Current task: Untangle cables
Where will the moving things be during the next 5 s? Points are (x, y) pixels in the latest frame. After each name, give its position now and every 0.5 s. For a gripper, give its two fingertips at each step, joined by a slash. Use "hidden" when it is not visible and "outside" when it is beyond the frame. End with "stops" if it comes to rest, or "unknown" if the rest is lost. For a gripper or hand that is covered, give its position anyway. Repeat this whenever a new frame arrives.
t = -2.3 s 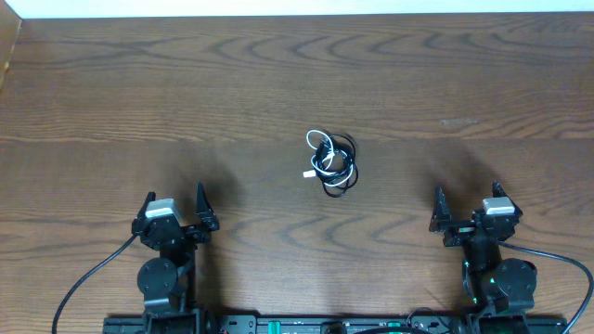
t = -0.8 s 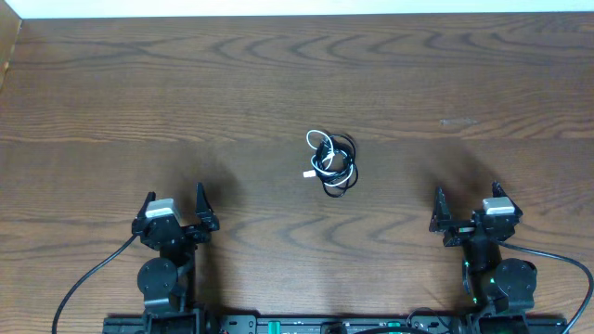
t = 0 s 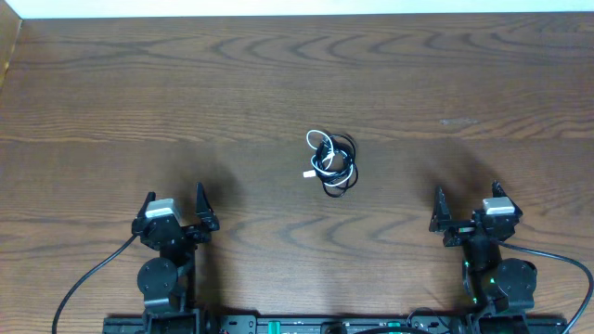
black cable: (337, 164) (337, 164) (337, 164) (337, 164) (337, 164) (337, 164) (337, 164) (337, 164) (337, 168) (330, 180) (316, 191)
white cable: (327, 161) (327, 161) (327, 161) (327, 161) (327, 161) (327, 161) (327, 161) (327, 161) (327, 164) (322, 176) (308, 189)
robot's left gripper: (154, 194)/(198, 186) (154, 194)/(198, 186) (154, 194)/(198, 186) (157, 198)/(200, 189) (154, 189)/(197, 177) (172, 204)/(213, 192) (183, 207)/(226, 194) (215, 161)/(256, 156) (239, 173)/(281, 172) (246, 179)/(287, 178) (265, 183)/(285, 182)
robot's right gripper: (439, 189)/(491, 186) (439, 189)/(491, 186) (439, 189)/(491, 186) (439, 191)/(491, 189) (442, 176)/(495, 175) (432, 174)/(483, 170) (420, 145)/(468, 138) (369, 138)/(405, 133) (348, 158)/(367, 159) (344, 171)/(344, 171) (324, 181)/(324, 181)

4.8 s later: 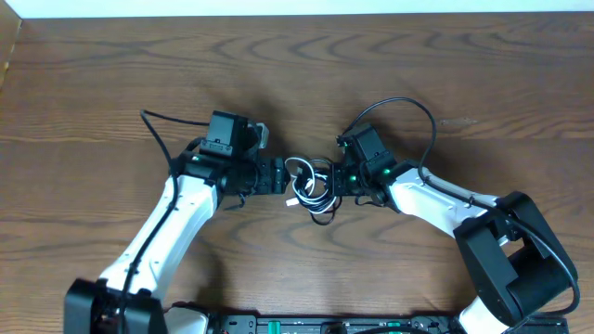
black cable: (317, 190) (313, 193) (310, 195) (316, 198) (318, 199) (318, 199) (323, 200) (324, 200) (319, 203) (317, 204) (327, 202)
white cable: (309, 187) (305, 193) (304, 196) (311, 195) (313, 195) (313, 195) (316, 196) (316, 197) (317, 197) (317, 197) (335, 195)
robot's left gripper: (257, 179)/(288, 178) (275, 180)/(295, 179) (290, 178)/(301, 177) (286, 167)/(290, 166) (288, 177)/(304, 174) (300, 175)/(301, 175) (256, 152)/(257, 151) (249, 164)/(269, 157) (295, 190)/(315, 186) (309, 183)/(310, 183) (242, 153)/(244, 152)
robot's right gripper: (329, 181)/(329, 181) (319, 182)/(319, 182) (318, 183)/(318, 183) (332, 190)/(332, 190) (333, 190)/(333, 190) (333, 190)/(333, 190) (337, 192)/(337, 192) (338, 192)/(338, 192) (339, 191)/(339, 191) (339, 191)/(339, 191) (365, 166)/(365, 166)

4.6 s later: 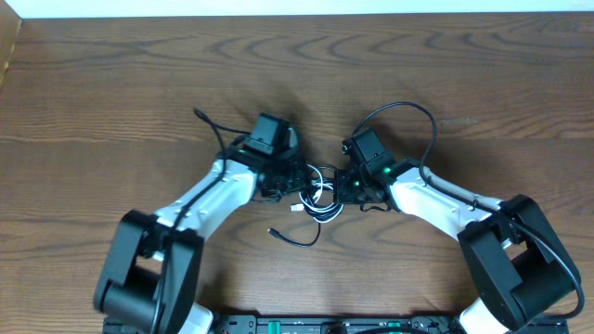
black cable: (317, 204) (330, 201) (344, 199) (347, 199) (347, 199) (342, 196) (334, 193) (328, 194) (323, 194) (319, 190) (315, 180)
white cable: (317, 197) (341, 195) (365, 193) (368, 194) (369, 193) (366, 191) (357, 188) (347, 186) (338, 185) (351, 175) (392, 157)
robot's left gripper: (304, 182)/(306, 182) (231, 149)/(232, 148) (186, 162)/(198, 151) (247, 169)/(276, 159) (325, 178)/(355, 174) (368, 192)/(370, 192) (339, 159)/(341, 159) (334, 170)/(335, 170) (314, 176)/(315, 176) (288, 192)/(289, 191) (228, 190)/(229, 190)
robot's right gripper: (339, 191)/(339, 191) (369, 152)/(369, 152) (374, 140)/(374, 140) (407, 168)/(414, 169) (430, 170)/(445, 176) (432, 171)/(447, 177) (400, 168)/(415, 173) (350, 184)/(370, 188) (346, 201)/(357, 204) (352, 200)/(352, 200) (408, 143)/(408, 143)

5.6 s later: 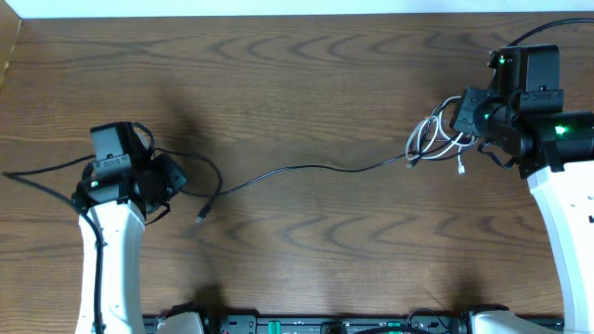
black cable: (311, 168) (309, 162) (304, 161) (292, 164) (283, 168) (283, 175) (283, 184) (283, 185) (282, 188) (299, 189) (282, 179)
white cable: (439, 135) (402, 124) (364, 125) (341, 131) (339, 142) (332, 156) (327, 173) (329, 175) (328, 180) (356, 181) (335, 164)
robot's left gripper: (173, 179)/(174, 178) (233, 152)/(236, 151) (256, 163)/(283, 159) (307, 150)/(333, 156) (323, 131)/(342, 138) (323, 146)/(325, 146) (315, 156)/(317, 156) (318, 157)/(319, 157) (317, 156)/(319, 156) (286, 182)/(288, 183) (290, 182)/(298, 182)
robot's right gripper: (468, 110)/(468, 110) (421, 90)/(421, 90) (372, 97)/(372, 97) (356, 99)/(356, 99) (342, 114)/(342, 114) (380, 120)/(380, 120) (436, 127)/(437, 128) (365, 141)/(373, 141) (349, 156)/(349, 156) (419, 159)/(419, 159) (347, 139)/(347, 139)

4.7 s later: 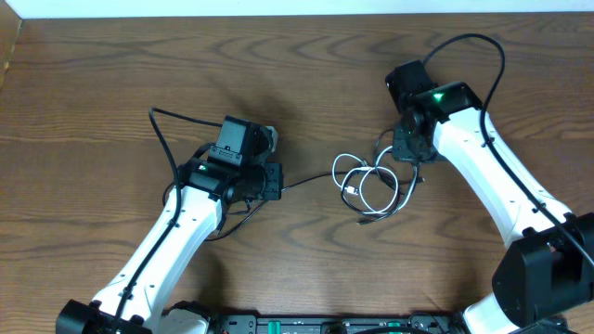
black cable: (311, 189) (263, 172) (252, 162) (266, 172) (271, 172) (271, 172) (269, 184) (274, 191) (278, 198) stops
white cable: (375, 181) (308, 153) (301, 137) (311, 153) (315, 153) (316, 153) (314, 161) (323, 171) (332, 182) stops
robot's left gripper: (277, 181)/(279, 181) (296, 183)/(304, 184) (304, 172)/(324, 176) (263, 165)/(289, 166) (258, 165)/(287, 167) (277, 175)/(299, 176) (244, 178)/(246, 178) (183, 164)/(184, 163) (202, 162)/(203, 161) (207, 169)/(209, 169) (232, 172)/(234, 172)
robot's right gripper: (419, 154)/(419, 154) (318, 126)/(318, 126) (296, 100)/(296, 100) (303, 118)/(303, 118) (316, 116)/(316, 116) (317, 117)/(317, 117) (391, 142)/(391, 142) (509, 149)/(509, 149) (434, 140)/(446, 143) (346, 157)/(365, 155) (320, 172)/(334, 174)

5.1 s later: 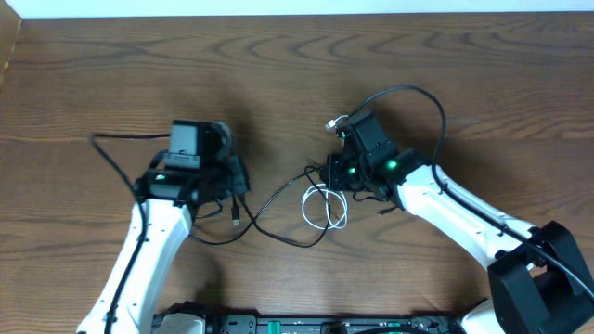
black cable: (278, 198) (278, 198) (278, 195) (278, 192) (278, 191) (278, 191) (284, 189) (296, 185) stops
white cable: (332, 182) (334, 181) (334, 176) (333, 173) (332, 170) (331, 162) (363, 164) (422, 170) (428, 171) (409, 170) (393, 173)
robot's left gripper: (240, 176)/(245, 174) (276, 196)/(299, 197) (303, 216)/(325, 221) (331, 212)/(354, 220) (332, 204)/(334, 204) (315, 198)/(316, 199) (277, 193)/(279, 193) (254, 183)/(256, 183) (273, 179)/(291, 180) (305, 185)/(325, 189) (329, 160)/(353, 160)
robot's right gripper: (322, 175)/(328, 176) (326, 179)/(326, 179) (325, 137)/(325, 137) (322, 136)/(322, 136) (313, 131)/(313, 131) (345, 120)/(345, 120) (429, 122)/(429, 122) (522, 169)/(522, 169) (513, 173)/(514, 176) (452, 147)/(471, 169) (377, 164)/(402, 176)

